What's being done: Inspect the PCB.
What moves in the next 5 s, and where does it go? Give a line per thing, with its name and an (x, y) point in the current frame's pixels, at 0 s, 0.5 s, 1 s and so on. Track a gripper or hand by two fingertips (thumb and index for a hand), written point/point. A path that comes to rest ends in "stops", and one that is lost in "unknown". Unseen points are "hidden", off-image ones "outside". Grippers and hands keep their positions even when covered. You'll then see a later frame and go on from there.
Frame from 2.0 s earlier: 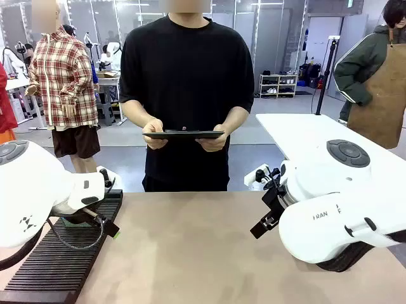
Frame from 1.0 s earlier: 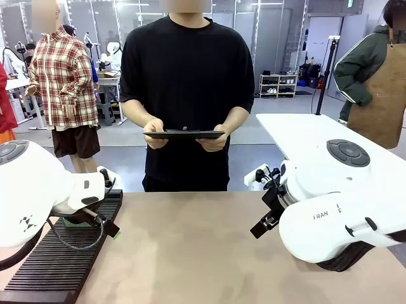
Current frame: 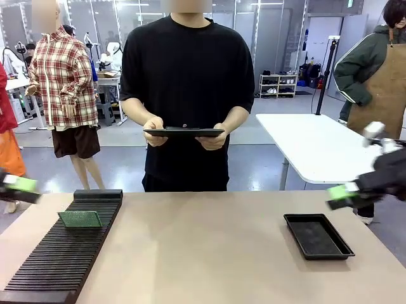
robot's left gripper: (40, 190)/(45, 199) outside outside outside outside (34, 204)/(30, 182) (42, 219)/(45, 194) (41, 219)/(45, 194) (41, 217)/(53, 192) (52, 218)/(63, 195) (62, 222)/(70, 204)
robot's right gripper: (324, 207)/(325, 196) outside outside outside stops

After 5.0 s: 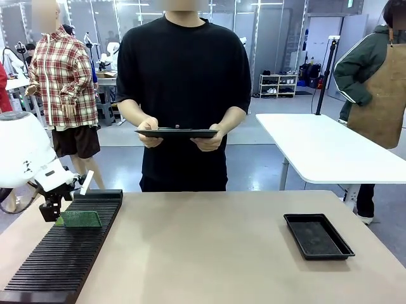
green circuit board: (80, 219) (80, 219) (81, 219) (82, 204) (81, 191) (80, 187) (84, 184) (95, 177) (108, 170) (118, 164) (118, 164)
black clipboard with paper: (176, 133) (174, 132) (173, 132) (178, 133) (182, 134) (184, 132) (185, 127) (187, 128) (190, 133) (191, 137) (188, 134)
pink pen: (177, 127) (174, 127) (173, 127) (179, 128) (183, 128) (184, 125) (186, 118) (187, 120) (190, 127) (192, 132) (188, 128)
hand on the left: (154, 129)/(163, 139) (152, 128)/(161, 139) (152, 128)/(160, 139) (156, 129)/(164, 139) (157, 130)/(167, 140) (156, 128)/(167, 140) (156, 123)/(168, 138) (159, 124)/(170, 139) (163, 130)/(174, 142) (166, 134)/(176, 143) (160, 129)/(172, 139)
hand on the right: (211, 129)/(191, 139) (208, 128)/(189, 139) (207, 127)/(188, 138) (211, 129)/(192, 139) (214, 129)/(195, 140) (215, 127)/(194, 140) (216, 124)/(193, 139) (215, 125)/(196, 139) (215, 130)/(201, 140) (214, 134)/(204, 141) (214, 132)/(201, 139)
robot's left gripper: (62, 222)/(70, 204) (66, 227)/(72, 214) (69, 223)/(70, 221) (69, 217)/(69, 217) (72, 199)/(72, 198) (77, 204)/(77, 204) (78, 202)/(78, 202) (106, 182)/(106, 182) (121, 171)/(121, 172) stops

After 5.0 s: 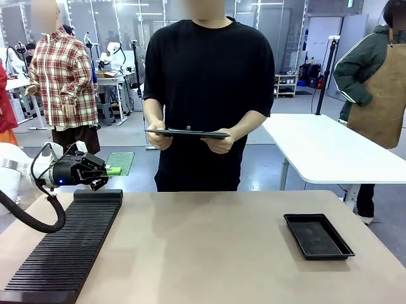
green circuit board: (118, 164) (118, 164) (118, 164) (118, 164) (123, 161) (135, 149) (152, 124) (188, 111) (204, 106) (200, 102) (198, 103)
black clipboard with paper: (188, 134) (185, 131) (184, 130) (185, 133) (184, 141) (190, 149) (195, 150) (191, 143) (198, 140) (195, 142) (197, 144)
pink pen: (188, 128) (186, 125) (184, 124) (185, 128) (184, 137) (189, 147) (194, 148) (192, 141) (199, 136) (194, 139) (196, 142)
hand on the left: (160, 129)/(172, 139) (135, 141)/(145, 147) (115, 152)/(124, 154) (116, 155)/(124, 156) (123, 151)/(128, 153) (139, 135)/(135, 141) (145, 110)/(143, 119) (173, 103)/(180, 113) (186, 102)/(193, 109) (180, 102)/(189, 108) (183, 100)/(190, 108)
hand on the right: (214, 132)/(201, 139) (212, 129)/(199, 136) (209, 126)/(196, 135) (205, 129)/(193, 137) (205, 135)/(199, 144) (213, 140)/(211, 153) (218, 141)/(216, 154) (217, 137)/(213, 149) (219, 136)/(214, 144) (217, 136)/(213, 147) (217, 137)/(215, 150)
robot's left gripper: (122, 172)/(122, 173) (122, 172)/(122, 173) (122, 172)/(122, 172) (121, 170)/(122, 174) (115, 162)/(120, 183) (114, 162)/(120, 183) (113, 163)/(119, 185) (113, 163)/(119, 185) (113, 163)/(119, 185) (94, 145)/(101, 169) outside

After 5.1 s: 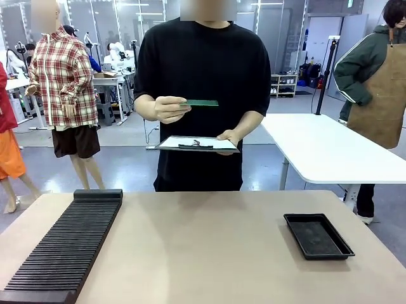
green circuit board: (199, 103) (204, 106) (210, 105) (215, 103) (246, 104) (231, 120) (226, 136) (230, 140) (235, 139) (241, 137) (243, 136)
black clipboard with paper: (198, 144) (200, 146) (206, 147) (212, 148) (224, 149) (216, 152) (215, 153) (219, 154) (221, 153) (224, 152) (226, 152)
pink pen: (197, 143) (199, 144) (204, 145) (211, 146) (222, 146) (214, 149) (213, 150) (217, 152) (220, 151) (222, 150) (224, 149)
hand on the left: (185, 100)/(190, 108) (189, 102)/(195, 109) (195, 102)/(203, 110) (201, 102)/(211, 111) (227, 105)/(240, 111) (223, 118)/(234, 123) (224, 131)/(233, 133) (227, 135)/(237, 137) (231, 133)/(240, 135) (236, 132)/(244, 134) (238, 131)/(245, 133)
hand on the right: (218, 137)/(216, 151) (220, 139)/(217, 152) (224, 140)/(221, 153) (229, 141)/(225, 154) (238, 142)/(232, 153) (229, 145)/(224, 156) (229, 146)/(224, 157) (234, 147)/(230, 159) (237, 147)/(233, 158) (240, 147)/(235, 158) (241, 146)/(237, 158)
robot's right gripper: outside outside outside outside outside outside outside (404, 207)/outside (372, 176)/(378, 134) (314, 162)/(314, 119) (265, 163)/(263, 122)

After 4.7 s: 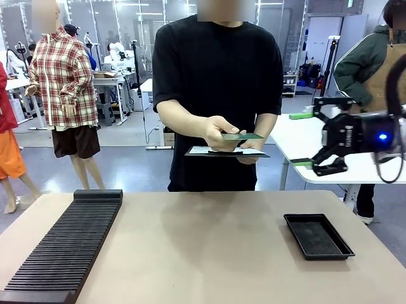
black clipboard with paper: (225, 152) (227, 152) (228, 151) (226, 151) (226, 152) (227, 152) (228, 153) (227, 153) (226, 155) (225, 158) (222, 160)
pink pen: (223, 149) (225, 149) (226, 149) (225, 149) (225, 149) (225, 150) (225, 151) (224, 151) (224, 153) (221, 156) (217, 159)
hand on the left: (237, 131)/(245, 133) (238, 131)/(245, 134) (239, 132)/(244, 134) (236, 132)/(242, 136) (235, 134)/(240, 137) (236, 134)/(240, 137) (236, 135)/(240, 138) (236, 135)/(240, 138) (236, 135)/(240, 138) (227, 129)/(233, 149) (211, 130)/(217, 157)
hand on the right: (241, 146)/(237, 158) (241, 146)/(237, 158) (241, 146)/(237, 158) (240, 146)/(236, 158) (239, 146)/(235, 158) (239, 146)/(236, 157) (240, 146)/(236, 157) (240, 146)/(237, 157) (239, 146)/(236, 158) (236, 147)/(234, 159) (232, 148)/(230, 160)
robot's right gripper: (289, 161)/(288, 119) (257, 161)/(255, 121) (242, 146)/(242, 132) (239, 140)/(239, 139) stops

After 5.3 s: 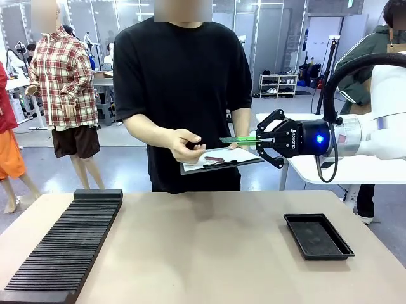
green circuit board: (240, 140) (242, 143) (257, 155) (291, 180) (325, 206) (323, 211) (322, 217) (318, 222) (314, 226) (310, 230) (309, 232)
black clipboard with paper: (220, 160) (209, 158) (202, 155) (202, 149) (202, 143) (201, 143) (200, 144) (197, 142) (193, 140) (189, 137) (186, 134)
pink pen: (214, 159) (204, 157) (197, 152) (196, 144) (195, 136) (194, 130) (193, 125) (192, 120) (191, 117) (189, 113) (192, 113)
hand on the left: (200, 139)/(205, 151) (200, 146)/(197, 155) (201, 148)/(193, 155) (201, 143)/(194, 147) (202, 137)/(194, 139) (199, 130)/(194, 134) (196, 123)/(194, 130) (194, 119)/(193, 126) (193, 116)/(191, 124) (191, 113)/(190, 121) (194, 115)/(193, 123)
hand on the right: (230, 148)/(228, 160) (232, 144)/(227, 159) (233, 140)/(226, 156) (234, 138)/(224, 151) (235, 136)/(222, 147) (229, 137)/(216, 146) (222, 138)/(211, 146) (219, 137)/(207, 145) (219, 134)/(205, 144) (219, 132)/(203, 143) (218, 130)/(202, 141)
robot's right gripper: (238, 142)/(237, 140) (238, 142)/(237, 140) (262, 163)/(261, 162) (305, 191)/(305, 190) (328, 215)/(327, 214) (326, 226)/(326, 226) (324, 228)/(323, 227) (324, 228)/(323, 227) (316, 231)/(315, 231) (312, 237)/(309, 234) (322, 243)/(305, 228)

